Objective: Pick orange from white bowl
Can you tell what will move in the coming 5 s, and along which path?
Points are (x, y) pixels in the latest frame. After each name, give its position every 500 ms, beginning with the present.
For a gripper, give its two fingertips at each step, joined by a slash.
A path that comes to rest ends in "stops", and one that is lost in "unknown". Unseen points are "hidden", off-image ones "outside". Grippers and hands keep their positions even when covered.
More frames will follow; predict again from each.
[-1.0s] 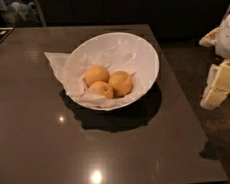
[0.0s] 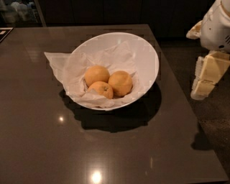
robot gripper: (196, 97)/(188, 36) (195, 94)/(185, 35) (176, 88)/(165, 33) (155, 84)/(140, 31) (143, 83)/(126, 33) (136, 86)/(121, 43) (131, 89)/(119, 52) (128, 91)/(118, 57) (125, 93)/(117, 63) (124, 94)/(117, 66) (123, 95)/(117, 69)

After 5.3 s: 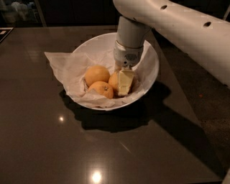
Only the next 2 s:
orange: (120, 83) (124, 81) (127, 76) (132, 72) (137, 73)
robot gripper: (122, 95)/(118, 72) (126, 94)/(121, 70) (129, 92)/(124, 63) (133, 91)/(127, 56) (138, 96)/(129, 54)

